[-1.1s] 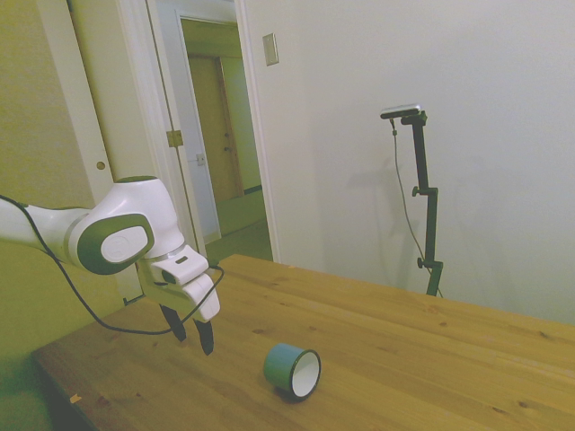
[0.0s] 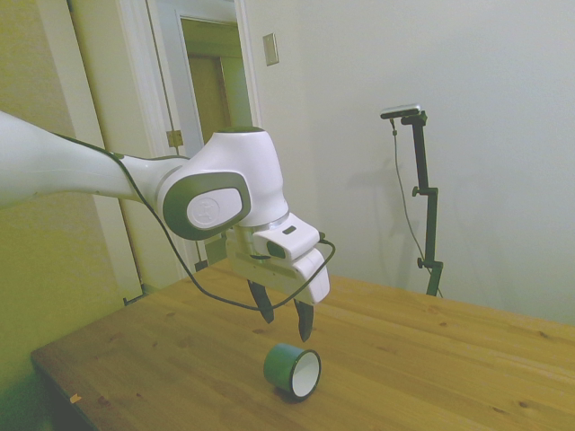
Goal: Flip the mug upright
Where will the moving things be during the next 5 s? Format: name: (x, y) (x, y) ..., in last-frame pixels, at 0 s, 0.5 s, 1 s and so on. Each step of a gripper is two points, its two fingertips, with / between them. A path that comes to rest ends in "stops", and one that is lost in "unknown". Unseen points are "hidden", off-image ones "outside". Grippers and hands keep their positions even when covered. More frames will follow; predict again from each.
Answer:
green enamel mug: (292, 372) (292, 372) (292, 372) (292, 372) (292, 372) (292, 371) (291, 371) (290, 369) (281, 362) (279, 357) (280, 333)
gripper: (308, 338)/(275, 321) (326, 364)/(290, 340) (320, 372)/(286, 343) (309, 377)/(279, 343) (307, 374)/(277, 342) (299, 368)/(273, 335) (289, 362)/(264, 329) (286, 361)/(264, 329) (280, 353)/(267, 334) (275, 344)/(272, 338) (272, 321)/(272, 321)

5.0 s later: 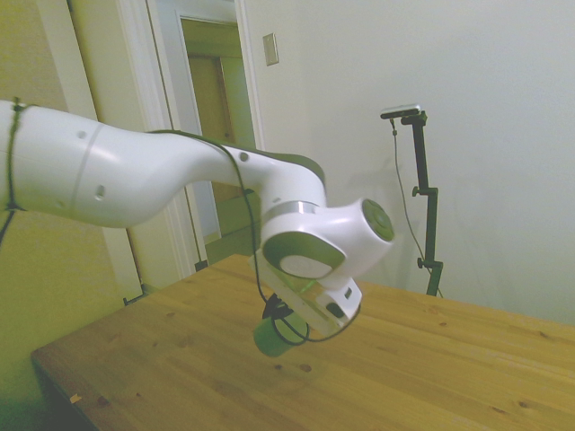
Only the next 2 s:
green enamel mug: (280, 333) (281, 328) (302, 344) (310, 353) (309, 354)
gripper: (272, 321)/(272, 321) (267, 314)/(267, 314) (294, 335)/(294, 335) (299, 342)/(299, 342) (297, 344)/(295, 343)

